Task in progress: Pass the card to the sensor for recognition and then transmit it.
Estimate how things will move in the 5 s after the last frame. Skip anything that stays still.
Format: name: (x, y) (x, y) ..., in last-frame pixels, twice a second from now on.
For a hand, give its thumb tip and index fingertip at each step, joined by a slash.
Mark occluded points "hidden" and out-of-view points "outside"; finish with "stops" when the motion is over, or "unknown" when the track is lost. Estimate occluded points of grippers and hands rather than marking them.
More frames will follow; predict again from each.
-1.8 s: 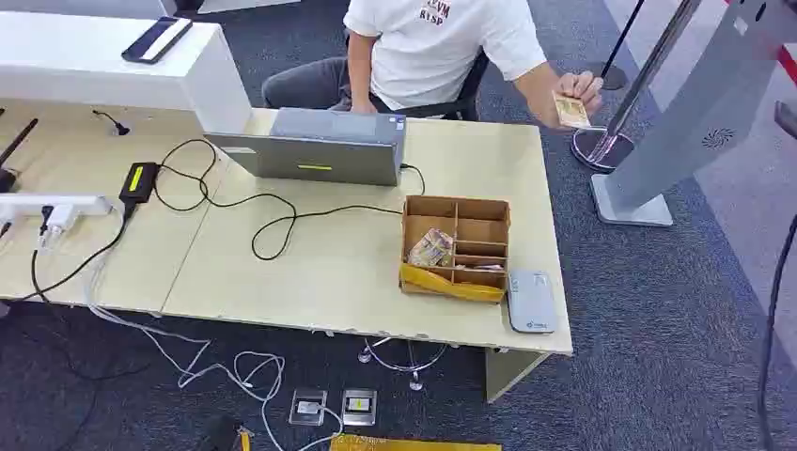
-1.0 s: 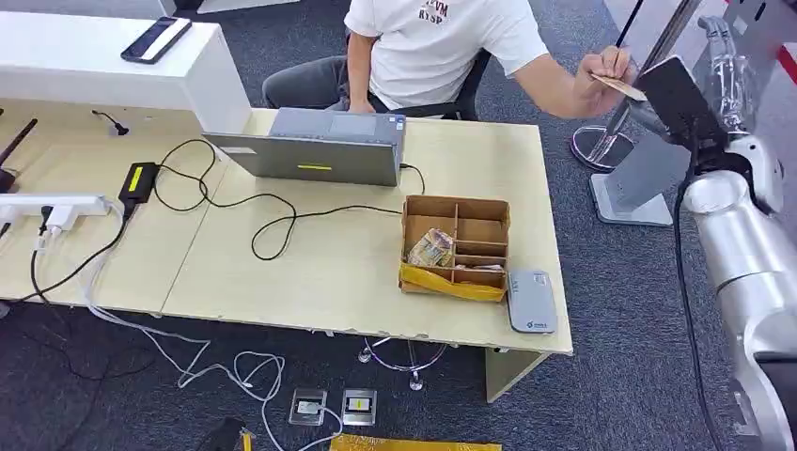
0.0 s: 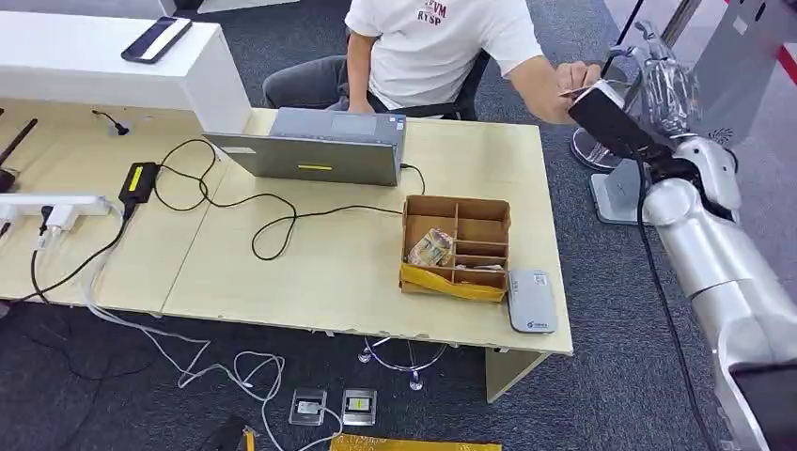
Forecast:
yellow printed card: (587, 87) (599, 94) (603, 116) (611, 145) (621, 188) (608, 235) (588, 264) (571, 275) (562, 270) (547, 281) (539, 285)
robot hand: (600, 97)/(613, 52) (600, 95)/(599, 81) (604, 116)/(602, 103) (612, 145)/(610, 133) (621, 189)/(617, 178) (609, 236)/(604, 226) (589, 265)/(585, 254) (572, 276)/(569, 265) (563, 271)/(559, 260) (549, 282)/(544, 272) (540, 287)/(534, 275)
human hand on the right: (569, 96)/(578, 85) (528, 94)/(540, 98) (487, 143)/(487, 151) (457, 181)/(449, 192) stops

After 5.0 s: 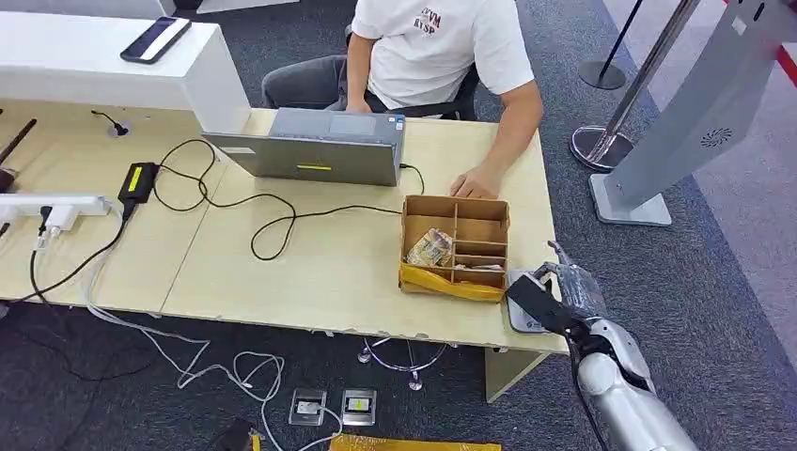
yellow printed card: (539, 285) (536, 285) (537, 285) (557, 249) (588, 189) (619, 129) (614, 79) (573, 72) (491, 128) (443, 165) (444, 173)
robot hand: (540, 287)/(534, 275) (537, 287)/(531, 276) (538, 287)/(532, 277) (557, 251)/(551, 241) (586, 193)/(581, 180) (616, 134)/(612, 120) (611, 85)/(609, 70) (594, 64)/(603, 33) (570, 80)/(604, 13) (541, 119)/(588, 34) (507, 193)/(545, 116)
human hand on the right: (460, 182)/(452, 194) (460, 182)/(452, 194) (460, 182)/(452, 194) (473, 175)/(470, 191) (494, 163)/(501, 187) (516, 151)/(532, 182) (552, 105)/(568, 126) (550, 88)/(563, 100) (488, 127)/(494, 138) (451, 157)/(452, 167) (453, 172)/(448, 183)

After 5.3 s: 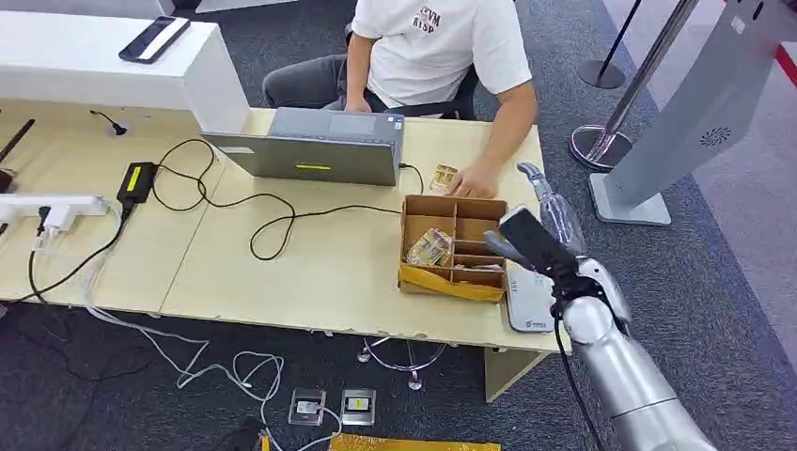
pale printed card: (481, 267) (481, 267) (481, 267) (481, 267) (481, 267) (481, 267) (481, 267) (482, 264) (489, 246) (528, 161) (567, 87)
robot hand: (486, 237)/(519, 166) (484, 265)/(502, 201) (481, 283)/(491, 220) (485, 287)/(488, 219) (482, 286)/(483, 217) (474, 287)/(477, 221) (481, 282)/(486, 247) (488, 269)/(486, 255) (495, 251)/(492, 238) (533, 166)/(523, 157) (573, 91)/(567, 78)
human hand on the right: (453, 181)/(446, 193) (454, 181)/(447, 193) (455, 181)/(447, 193) (455, 181)/(447, 193) (455, 181)/(447, 193) (455, 181)/(447, 193) (455, 181)/(447, 193) (447, 192)/(455, 199) (447, 188)/(454, 196) (463, 160)/(473, 167) (529, 97)/(556, 97)

